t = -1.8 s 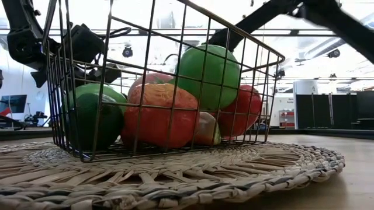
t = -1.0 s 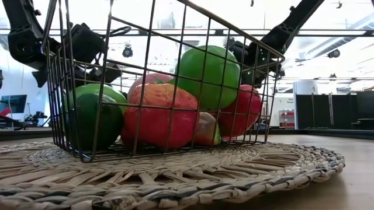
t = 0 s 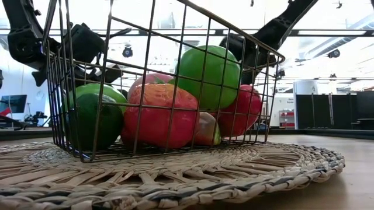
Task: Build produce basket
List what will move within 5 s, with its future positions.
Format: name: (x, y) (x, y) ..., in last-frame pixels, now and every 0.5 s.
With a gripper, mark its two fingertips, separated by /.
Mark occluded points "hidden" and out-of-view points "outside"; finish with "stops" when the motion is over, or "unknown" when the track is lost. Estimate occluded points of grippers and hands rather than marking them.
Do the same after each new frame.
wire basket: (159, 80) (159, 80) (159, 80) (163, 83) (166, 85) (170, 86) stops
woven placemat: (158, 172) (158, 172) (158, 172) (155, 167) (152, 162) (149, 158) (148, 157) stops
red strawberry: hidden hidden (171, 13) (149, 41) (128, 69) (112, 92) (119, 97) (125, 102) (129, 104) stops
green apple: (208, 78) (208, 78) (208, 78) (205, 80) (203, 83) (201, 85) stops
dark green avocado: (94, 122) (94, 122) (94, 122) (97, 123) (101, 123) (104, 124) (107, 123) (110, 123) stops
robot's right gripper: (212, 113)/(212, 113) (199, 53)/(199, 53) outside (101, 19)/(101, 19) (101, 51)/(101, 51) (119, 64)/(122, 66) (175, 18)/(176, 20) (222, 85)/(224, 84) (206, 108)/(210, 111) (199, 122)/(203, 125) (202, 120)/(202, 120)

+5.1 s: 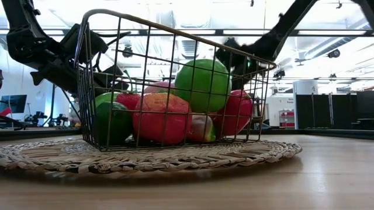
red strawberry: hidden hidden (131, 27) (123, 45) (110, 75) (99, 100) stops
robot's left gripper: (130, 115)/(136, 114) (130, 115)/(136, 114) (130, 115)/(136, 114) (130, 115)/(136, 114) (130, 115)/(136, 114) (130, 115)/(136, 115) (129, 116)/(136, 115) (129, 116)/(136, 115) (129, 116)/(136, 114) (131, 115)/(137, 113) (136, 94)/(139, 92)
robot's right gripper: (199, 111)/(199, 111) (192, 30)/(192, 30) outside (115, 32)/(115, 32) (90, 57)/(90, 57) (100, 52)/(104, 57) (172, 20)/(172, 25) (246, 45)/(247, 46) (277, 73)/(277, 74) (305, 45)/(304, 46) (318, 49)/(316, 50)

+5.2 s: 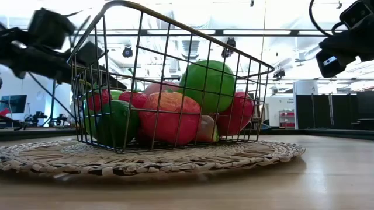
robot's left gripper: (125, 87)/(126, 86) (112, 73)/(112, 73) (101, 65)/(101, 65) (98, 61)/(98, 61) (98, 61)/(98, 61) (98, 65)/(98, 65) (99, 69)/(99, 69) (99, 74)/(99, 74) (100, 79)/(100, 79) stops
robot's right gripper: (323, 54)/(321, 55) (326, 56)/(325, 57) (313, 62)/(311, 63) (307, 54)/(305, 55) (298, 60)/(297, 61) stops

